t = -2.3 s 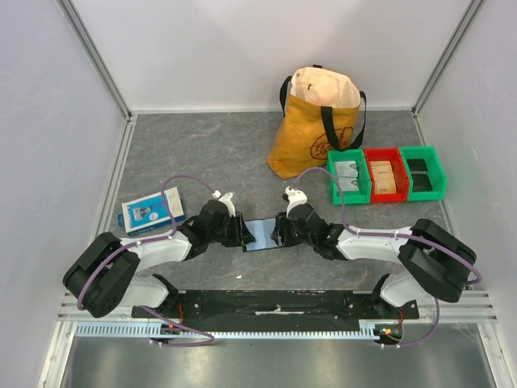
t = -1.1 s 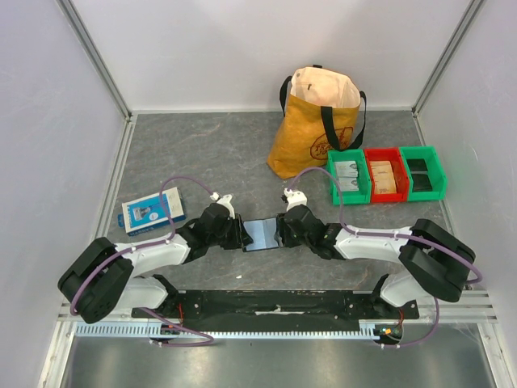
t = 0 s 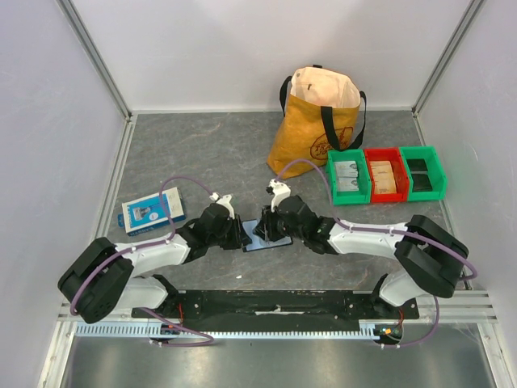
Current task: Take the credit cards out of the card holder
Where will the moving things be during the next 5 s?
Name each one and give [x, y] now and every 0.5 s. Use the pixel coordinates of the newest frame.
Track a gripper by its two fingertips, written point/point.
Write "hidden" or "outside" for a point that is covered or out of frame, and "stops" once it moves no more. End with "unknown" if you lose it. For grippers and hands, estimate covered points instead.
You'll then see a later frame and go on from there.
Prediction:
robot's left gripper: [247, 241]/[250, 241] [237, 238]/[246, 237] [244, 234]/[250, 233] [246, 238]/[251, 238] [246, 239]/[251, 238] [236, 235]/[244, 234] [247, 232]/[254, 231] [248, 238]/[254, 237] stops
robot's right gripper: [254, 231]/[258, 230] [262, 230]/[271, 226] [275, 231]/[285, 228] [275, 233]/[283, 230] [265, 231]/[271, 229] [256, 232]/[265, 228] [277, 230]/[288, 226] [278, 234]/[288, 231] stops

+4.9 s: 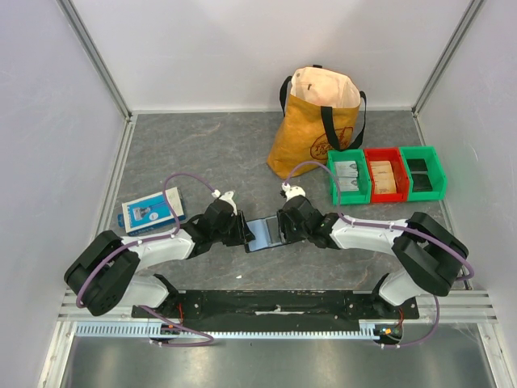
black credit card: [276, 230] [276, 230] [273, 228] [268, 227] [265, 226] [264, 226] [261, 228] [253, 235] stops
robot's left gripper: [249, 238]/[254, 237] [249, 238]/[254, 238] [249, 239]/[254, 238] [246, 241]/[252, 240] [242, 235]/[253, 234] [243, 231]/[254, 230] [249, 225]/[257, 224] [255, 226]/[260, 225] [249, 236]/[252, 236] [248, 238]/[248, 238] [245, 241]/[245, 241]
robot's right gripper: [279, 235]/[288, 232] [280, 234]/[286, 232] [276, 232]/[284, 230] [268, 232]/[276, 229] [264, 232]/[272, 229] [264, 232]/[270, 229] [264, 231]/[268, 229] [276, 229]/[280, 227] [264, 228]/[271, 225] [258, 225]/[263, 224] [258, 230]/[260, 230]

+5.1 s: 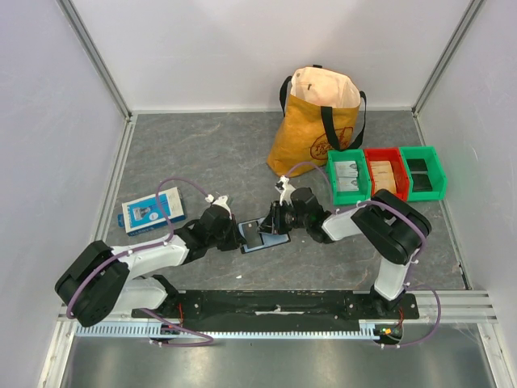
black credit card: [252, 234] [252, 234] [257, 233] [258, 233] [257, 234] [257, 234] [258, 233] [268, 228] [280, 222] [284, 211] [288, 222]
robot's left gripper: [245, 241]/[245, 241] [245, 241]/[245, 241] [245, 241]/[245, 241] [245, 241]/[245, 241] [244, 242]/[244, 242] [249, 232]/[249, 232] [249, 236]/[249, 236] [248, 236]/[248, 236] [235, 227]/[252, 226] [250, 188]/[265, 208] [275, 200]/[276, 222]
robot's right gripper: [258, 230]/[260, 230] [260, 232]/[260, 232] [266, 229]/[266, 229] [264, 229]/[266, 229] [262, 229]/[264, 229] [263, 229]/[265, 229] [263, 229]/[265, 229] [271, 226]/[271, 226] [285, 218]/[285, 218] [289, 206]/[289, 206] [290, 215]/[290, 215]

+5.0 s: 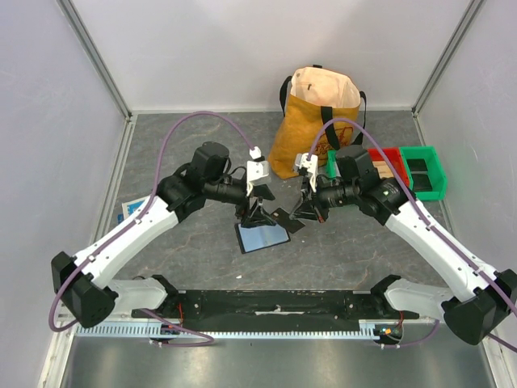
black credit card: [288, 221] [283, 225] [275, 216] [271, 193] [278, 183] [282, 182] [295, 178] [336, 162] [401, 158] [430, 163] [420, 166]
robot's left gripper: [275, 200]/[276, 222] [282, 216]/[282, 217] [271, 208]/[271, 208] [262, 188]/[262, 188] [266, 180]/[266, 180] [269, 181]/[269, 181] [265, 184]/[267, 181] [223, 178]/[235, 172] [205, 191]/[228, 195] [197, 194]/[221, 199] [197, 194]/[220, 199]
robot's right gripper: [290, 215]/[290, 215] [286, 219]/[286, 219] [286, 211]/[294, 197] [291, 201]/[299, 193] [285, 196]/[290, 190] [283, 187]/[285, 183] [289, 182]/[289, 182] [339, 163]/[339, 163] [407, 161]/[407, 161] [431, 160]/[431, 160] [416, 170]/[418, 171]

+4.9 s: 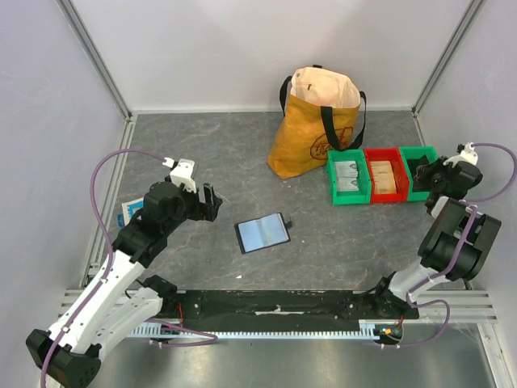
robot's left gripper: [197, 194]/[220, 199] [196, 194]/[219, 199] [197, 194]/[220, 199] [217, 204]/[236, 207] [238, 219]/[252, 220] [242, 229]/[254, 229] [243, 237]/[250, 237] [244, 238]/[250, 238] [238, 231]/[248, 231] [243, 229]/[252, 229] [244, 238]/[252, 238]
robot's right gripper: [420, 168]/[420, 168] [429, 166]/[440, 174] [385, 150]/[400, 155] [307, 189]/[320, 186] [274, 223]/[286, 219] [274, 229]/[284, 227] [275, 229]/[283, 227] [271, 229]/[275, 228] [250, 237]/[255, 233] [266, 221]/[274, 218] [274, 227]/[283, 224]

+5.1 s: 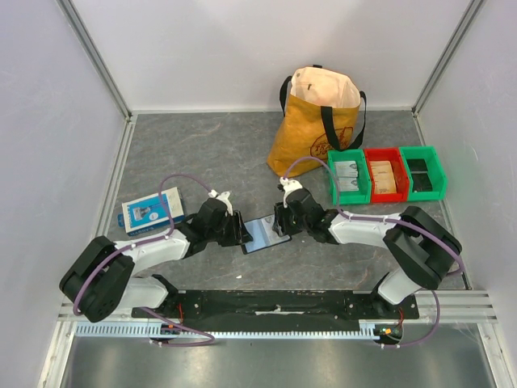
robot's right gripper: [274, 227]/[283, 224] [273, 228]/[279, 225] [276, 228]/[283, 225] [277, 230]/[285, 227] [277, 231]/[281, 230] [271, 228]/[276, 226] [258, 234]/[263, 232] [260, 230]/[264, 228] [265, 228]/[270, 226] [263, 233]/[268, 231] [254, 233]/[266, 225]

